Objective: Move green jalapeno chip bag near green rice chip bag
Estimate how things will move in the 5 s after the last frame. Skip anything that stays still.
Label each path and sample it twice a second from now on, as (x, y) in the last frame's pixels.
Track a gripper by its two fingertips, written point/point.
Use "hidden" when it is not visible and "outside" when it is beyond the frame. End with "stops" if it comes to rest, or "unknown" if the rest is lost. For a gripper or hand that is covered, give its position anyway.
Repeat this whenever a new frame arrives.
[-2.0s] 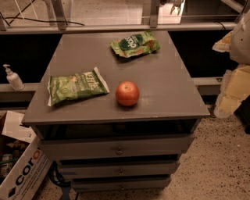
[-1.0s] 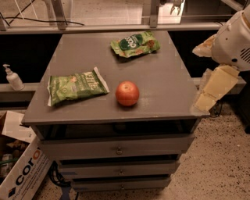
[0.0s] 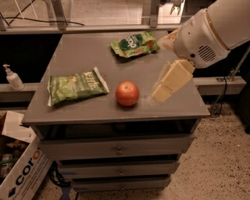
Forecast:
robot gripper: (149, 103)/(159, 43) (139, 103)/(153, 41) (123, 96)/(140, 43) (109, 97)/(127, 46) (97, 100)/(116, 52) (88, 102)/(105, 61) (83, 103)/(95, 69) (82, 105)/(95, 69) (80, 103)/(95, 70) (80, 98)/(92, 71) (84, 87)/(87, 77)

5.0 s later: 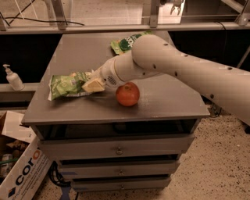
green jalapeno chip bag: (75, 85) (86, 77) (98, 71) (112, 66) (124, 62) (126, 61) (134, 57) (137, 55) (139, 54) (144, 54) (145, 53)
robot gripper: (84, 87)/(87, 77) (95, 75)/(97, 70) (107, 68)/(109, 64) (120, 63)/(122, 59) (132, 58)/(135, 54) (134, 57)/(137, 53) (141, 54)/(144, 48) (145, 51)/(147, 45) (148, 49)/(150, 43) (152, 48)/(151, 41) (153, 49)/(153, 43)

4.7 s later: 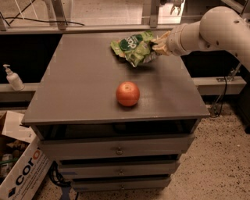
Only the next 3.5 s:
robot gripper: (153, 48)/(152, 41) (153, 50)/(154, 44) (155, 52)/(156, 46) (156, 57)/(159, 44) (155, 65)/(164, 36) (157, 69)/(172, 28) (168, 63)/(189, 21) (176, 60)/(200, 16)

